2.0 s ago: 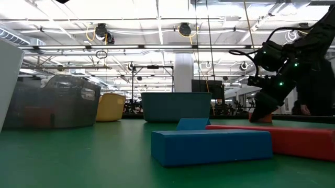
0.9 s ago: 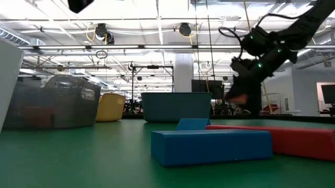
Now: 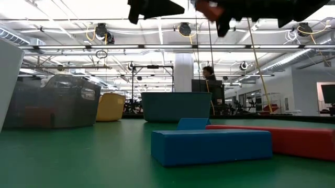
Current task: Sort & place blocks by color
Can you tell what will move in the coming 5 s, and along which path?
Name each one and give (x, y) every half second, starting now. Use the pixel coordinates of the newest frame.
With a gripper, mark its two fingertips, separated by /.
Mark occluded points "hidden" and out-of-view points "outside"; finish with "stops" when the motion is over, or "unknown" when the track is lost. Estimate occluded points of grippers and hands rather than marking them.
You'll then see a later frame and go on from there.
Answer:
orange arch block: (209, 10) hidden hidden hidden hidden hidden (112, 13) (77, 40) (50, 81) (57, 116) (57, 116)
robot's left gripper: (184, 9)/outside outside outside outside outside outside (152, 24)/(156, 11) (44, 69)/(50, 65) (22, 96)/(34, 94) (37, 79)/(51, 73) (76, 52)/(89, 40)
robot's right gripper: outside/(198, 5) outside outside outside outside outside outside/(209, 15) (235, 46)/(230, 65) (259, 59)/(253, 81) (243, 38)/(237, 60) (239, 41)/(234, 59)

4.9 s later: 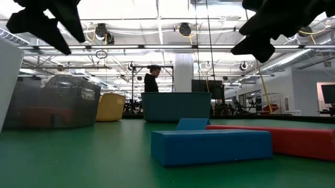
red rectangular block: (275, 142) (275, 142) (275, 142) (273, 140) (263, 131) (252, 130) (238, 134) (225, 134) (216, 130) (175, 49) (158, 7)
blue triangular block: (193, 127) (193, 127) (193, 127) (193, 127) (192, 127) (187, 127) (178, 128) (171, 128) (166, 128) stops
robot's left gripper: (71, 54)/(84, 43) (99, 36)/(110, 16) (95, 21)/outside (73, 4)/outside outside outside outside outside outside outside outside
robot's right gripper: (239, 35)/(233, 52) (236, 49)/(230, 70) (228, 39)/(225, 63) (272, 49)/(259, 81) (303, 120)/(273, 127) (291, 147)/(265, 135) (253, 137)/(246, 134) (239, 146)/(233, 134) (229, 144)/(226, 138) (184, 51)/(185, 51) (155, 11)/(157, 10)

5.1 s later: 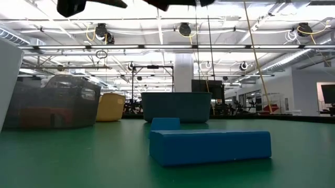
robot's left gripper: (127, 3)/outside outside outside outside outside outside outside outside outside outside outside
robot's right gripper: (151, 4)/(154, 2) outside outside outside outside outside outside outside (293, 30)/(262, 70) (288, 20)/(256, 64) (261, 79)/(227, 100)

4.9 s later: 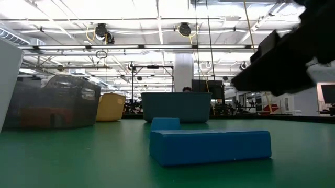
blue rectangular block: (210, 148) (210, 148) (210, 148) (210, 149) (236, 116) (218, 8) (218, 36) (208, 48) (198, 61) (191, 55) (179, 51)
robot's left gripper: outside outside outside outside outside outside outside (123, 7)/outside (102, 10)/(108, 9) outside (119, 38)/(124, 35)
robot's right gripper: (277, 56)/(237, 87) (254, 102)/(218, 116) (234, 115)/(207, 124) (222, 167)/(202, 160) (253, 110)/(228, 113) (223, 10)/(215, 13) (220, 36)/(217, 36) (200, 51)/(201, 49) (197, 61)/(199, 59) (188, 51)/(191, 54) (178, 52)/(178, 52)

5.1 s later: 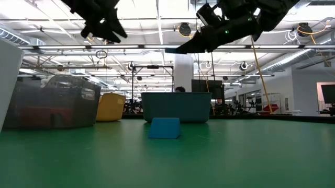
blue rectangular block: (176, 51) (170, 26) (169, 22) (169, 22) (169, 23) (169, 24) (169, 26) (158, 42) (118, 61) (94, 78) hidden
robot's left gripper: (121, 42)/(127, 38) (142, 34)/(147, 22) (156, 27)/(160, 13) (163, 27)/(167, 12) (166, 23)/(168, 18) (166, 24)/(168, 19) (166, 24)/(167, 20) (159, 40)/(161, 36) (119, 57)/(121, 55) (91, 72)/(95, 72) (95, 74)/(100, 74)
robot's right gripper: (177, 50)/(177, 50) (171, 27)/(171, 26) (170, 22)/(171, 21) (170, 21)/(171, 21) (170, 22)/(171, 21) (171, 26)/(172, 26) (178, 43)/(179, 43) (217, 54)/(218, 58) (252, 71)/(251, 81) (264, 58)/(257, 79) (258, 16)/(249, 48)

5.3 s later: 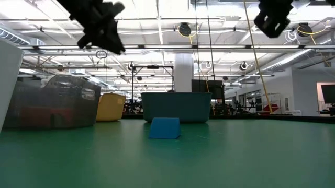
robot's left gripper: (120, 56)/(124, 53) (130, 26)/(132, 20) (126, 19)/(128, 13) (126, 19)/(128, 13) (126, 19)/(129, 13) (124, 15)/(126, 9) (124, 24)/(126, 17) (127, 23)/(129, 17) (127, 24)/(129, 18) (126, 26)/(128, 21) (126, 26)/(128, 21)
robot's right gripper: outside (285, 41)/(280, 66) outside outside outside outside outside outside outside outside outside

